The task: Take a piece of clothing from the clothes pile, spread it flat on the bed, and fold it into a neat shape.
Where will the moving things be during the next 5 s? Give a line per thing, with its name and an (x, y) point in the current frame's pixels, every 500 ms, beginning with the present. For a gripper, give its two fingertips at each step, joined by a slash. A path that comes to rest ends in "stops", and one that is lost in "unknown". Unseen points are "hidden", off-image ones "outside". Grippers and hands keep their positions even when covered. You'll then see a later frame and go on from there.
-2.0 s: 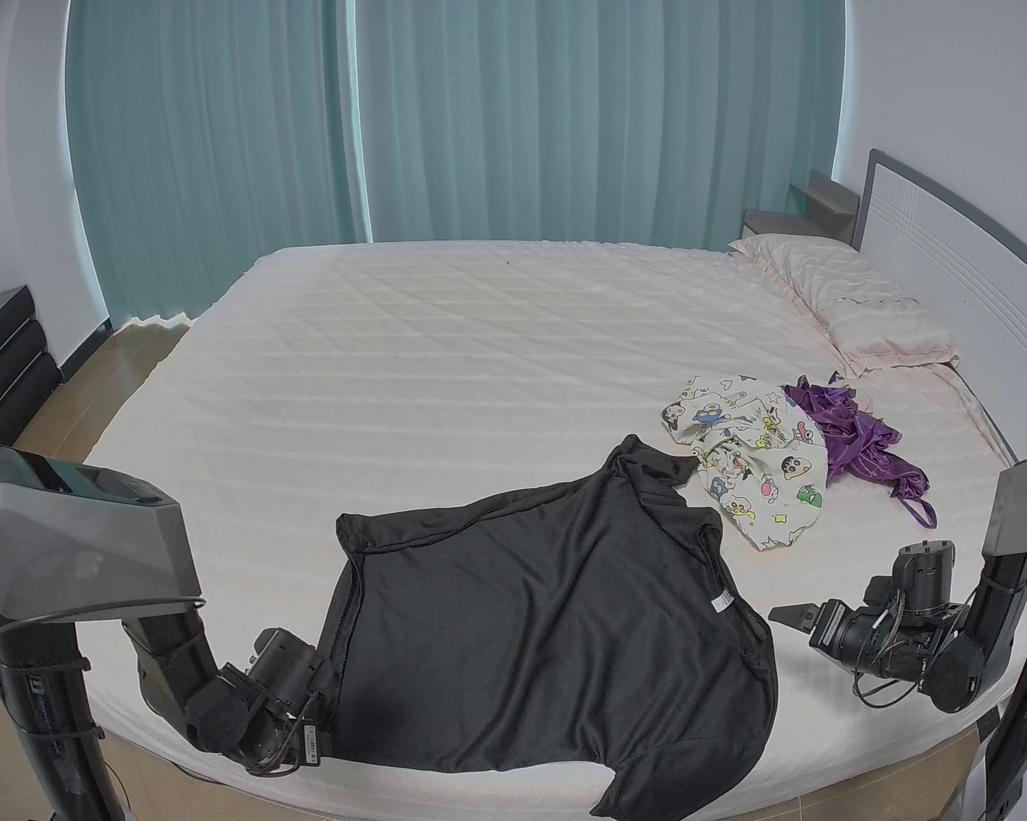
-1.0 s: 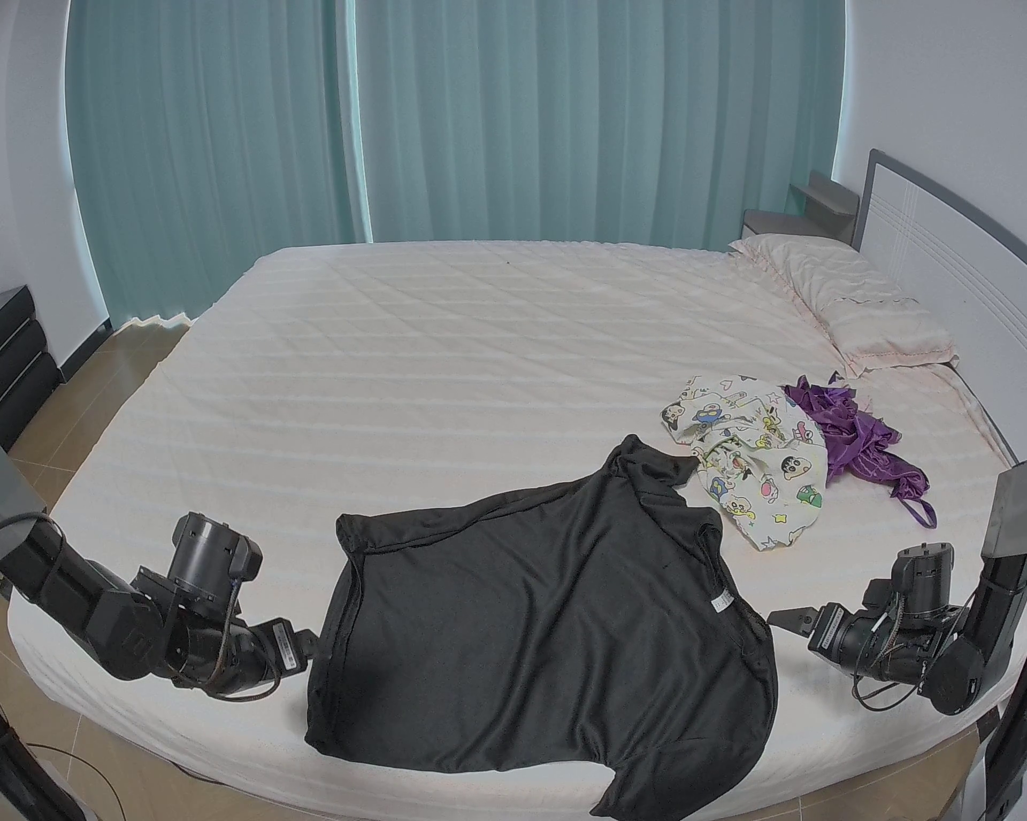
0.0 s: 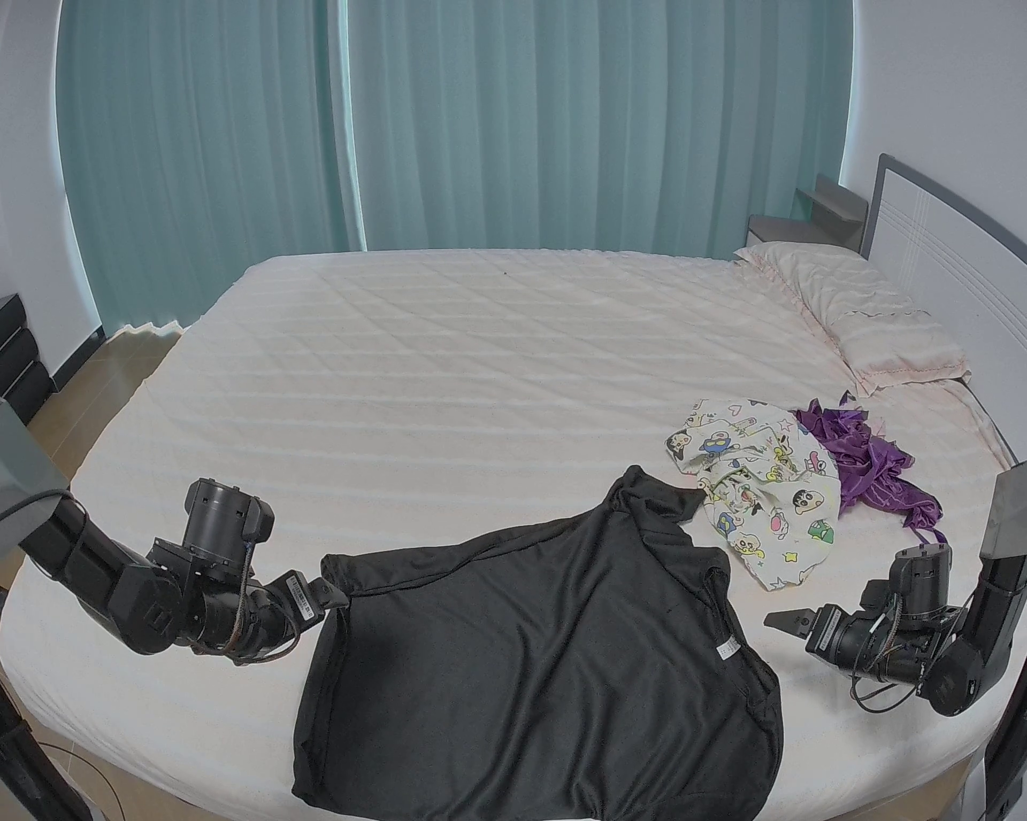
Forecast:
robot's left gripper: (277, 642)/(343, 603) (290, 638)/(353, 595) (317, 608)/(376, 562) (343, 604)/(399, 562) (359, 555)/(362, 552) (339, 503)/(342, 501) (310, 524)/(355, 484) (307, 567)/(354, 519) (318, 607)/(359, 547) (322, 632)/(359, 569) (322, 639)/(358, 575)
robot's right gripper: (768, 618)/(811, 646) (768, 617)/(811, 646) (767, 618)/(810, 647) (766, 620)/(809, 648) (766, 619)/(809, 647) (764, 620)/(807, 648) (764, 617)/(806, 645) (757, 585)/(797, 615) (697, 488)/(735, 531) (657, 492)/(698, 534) (681, 496)/(683, 498)

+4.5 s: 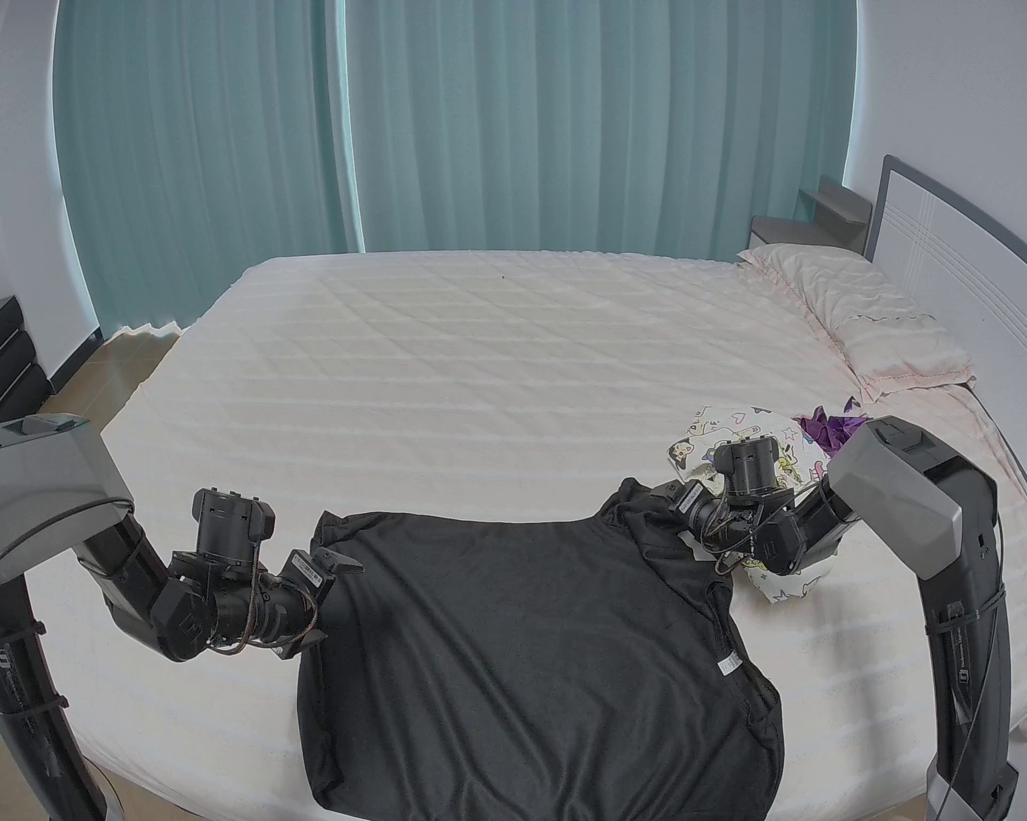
black T-shirt: (542, 678) (548, 671) (554, 664) (550, 672) (550, 672) (550, 648) (550, 656) (549, 664) stops
robot's left gripper: (322, 632)/(359, 569) (322, 639)/(358, 575) (322, 639)/(359, 576) (322, 640)/(359, 577) (323, 641)/(359, 579) (320, 594)/(351, 529) (322, 571)/(353, 507) (324, 557)/(356, 495) (328, 540)/(365, 485) (345, 528)/(366, 498) (335, 501)/(337, 498)
robot's right gripper: (657, 492)/(698, 534) (681, 496)/(683, 498) (695, 417)/(697, 419) (676, 426)/(712, 456) (684, 462)/(729, 495) (709, 486)/(751, 526) (716, 486)/(754, 530) (716, 507)/(753, 553) (714, 512)/(749, 558) stops

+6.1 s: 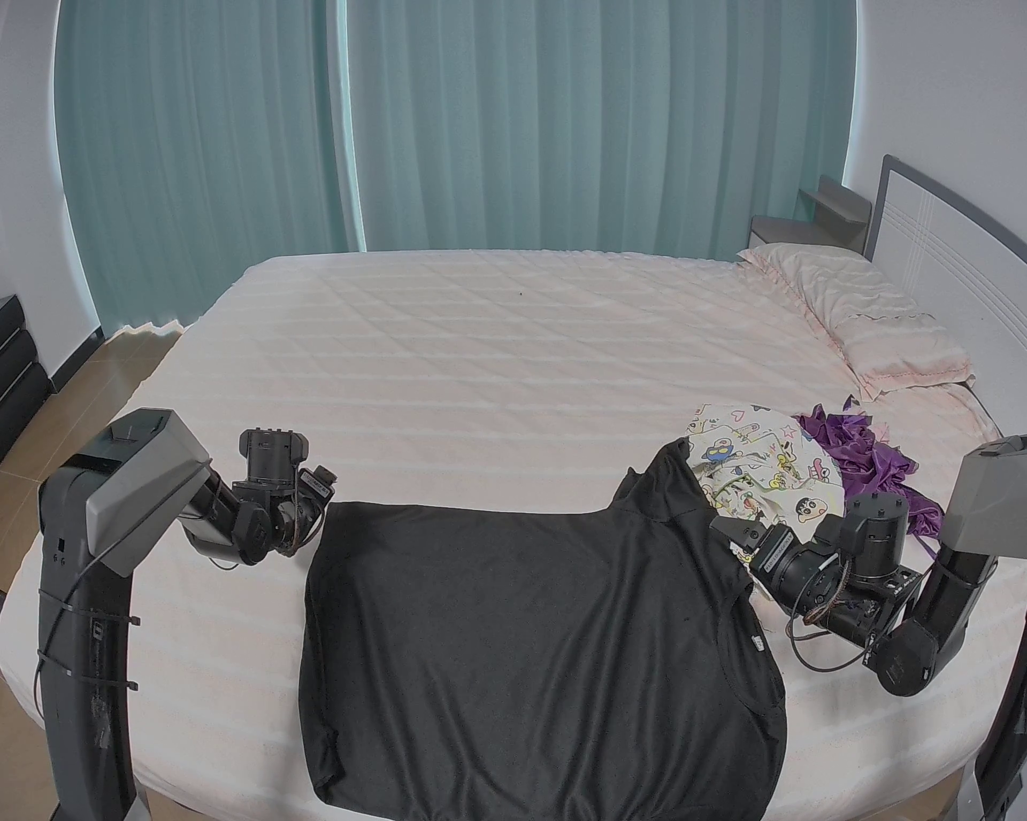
black T-shirt: (549, 669) (551, 646) (552, 619) (552, 594) (552, 587) (547, 589) (542, 591) stops
robot's left gripper: (298, 532)/(333, 480) (287, 603)/(324, 544) (296, 657)/(337, 599) (316, 668)/(368, 619) (311, 676)/(372, 640) (306, 681)/(310, 679) (282, 703)/(286, 702) (250, 706)/(310, 681) (256, 606)/(312, 567) (280, 576)/(334, 540) (250, 575)/(302, 543)
robot's right gripper: (717, 521)/(753, 567) (729, 541)/(766, 586) (732, 577)/(770, 618) (725, 594)/(764, 632) (721, 600)/(761, 637) (722, 602)/(763, 639) (722, 610)/(765, 644) (720, 621)/(764, 653) stops

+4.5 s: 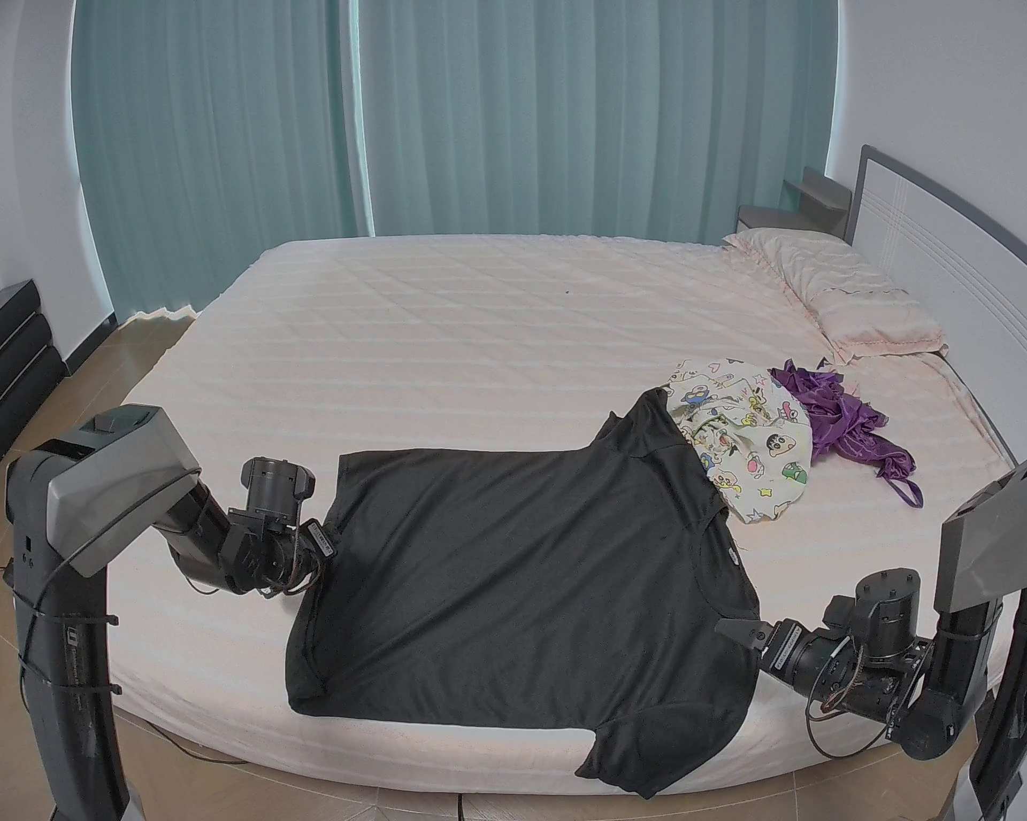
robot's left gripper: (280, 576)/(334, 540) (250, 575)/(302, 543) (231, 580)/(279, 544) (270, 636)/(331, 608) (254, 690)/(324, 681) (196, 689)/(263, 684) (182, 689)/(242, 673) (230, 682)/(278, 640) (246, 683)/(291, 638) (249, 695)/(296, 652) (252, 700)/(299, 658)
robot's right gripper: (722, 623)/(766, 655) (723, 622)/(767, 653) (722, 622)/(767, 654) (722, 623)/(767, 654) (721, 626)/(766, 657) (718, 626)/(764, 656) (716, 627)/(762, 656) (714, 624)/(762, 651) (716, 624)/(772, 640) (751, 581)/(755, 582) (746, 523)/(749, 525)

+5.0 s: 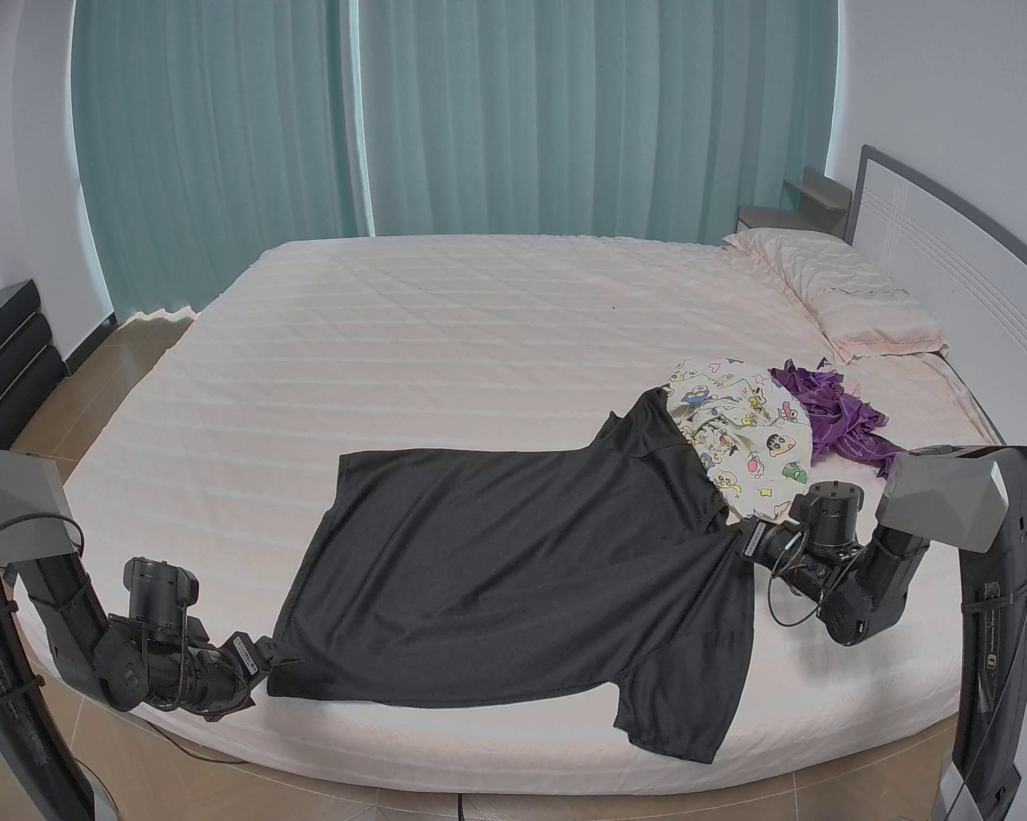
robot's left gripper: (252, 700)/(299, 658) (251, 692)/(301, 650) (263, 703)/(319, 669) (290, 685)/(308, 673) (286, 666)/(289, 664) (284, 662)/(287, 660) (287, 666)/(290, 663) (292, 676)/(307, 662) (285, 680)/(338, 653) (293, 671)/(351, 666) (316, 692)/(319, 692)
robot's right gripper: (746, 523)/(749, 525) (723, 520)/(774, 537) (745, 550)/(793, 578) (709, 617)/(762, 640) (695, 632)/(751, 650) (734, 614)/(737, 614) (727, 584)/(756, 589) (743, 575)/(795, 591) (740, 581)/(790, 604) (730, 604)/(782, 624) (726, 620)/(779, 639)

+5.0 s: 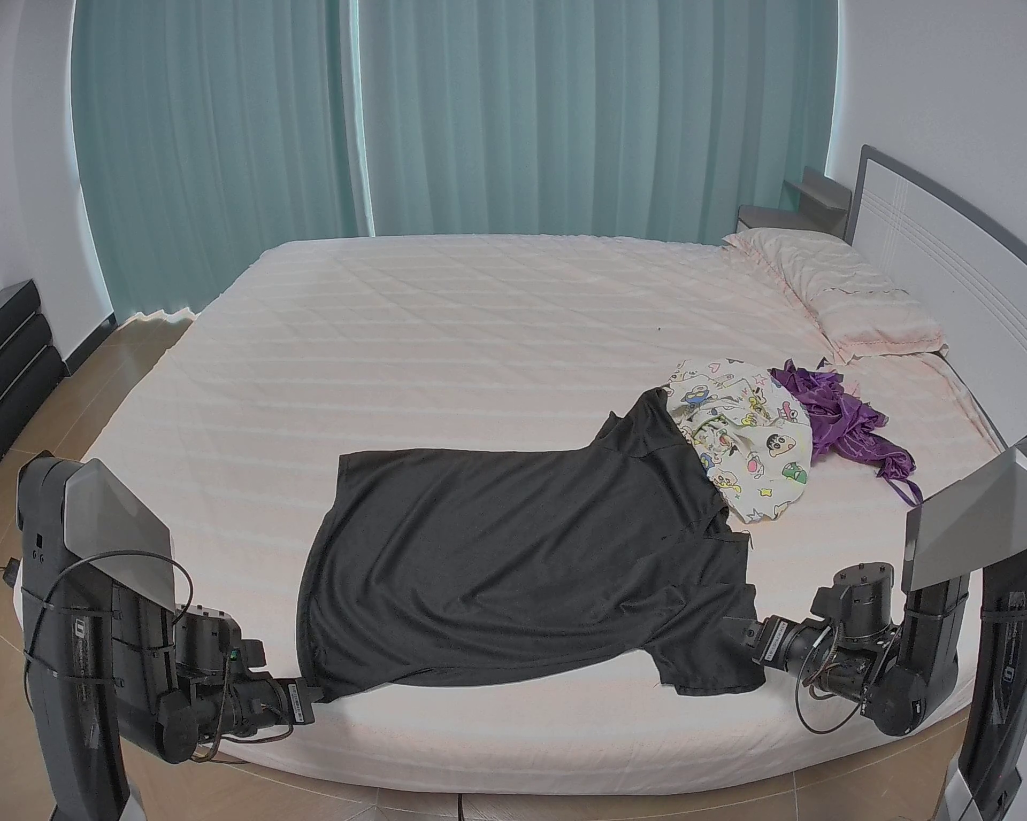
robot's left gripper: (316, 692)/(319, 692) (290, 681)/(293, 681) (289, 681)/(292, 681) (281, 671)/(284, 670) stops
robot's right gripper: (726, 620)/(779, 639) (717, 657)/(773, 669) (739, 687)/(749, 689) (760, 705)/(763, 705) (760, 697)/(769, 697) (709, 679)/(765, 687) (732, 693)/(742, 694) (752, 695)/(755, 695) (729, 671)/(785, 681) (713, 654)/(760, 669) (740, 675)/(744, 676)

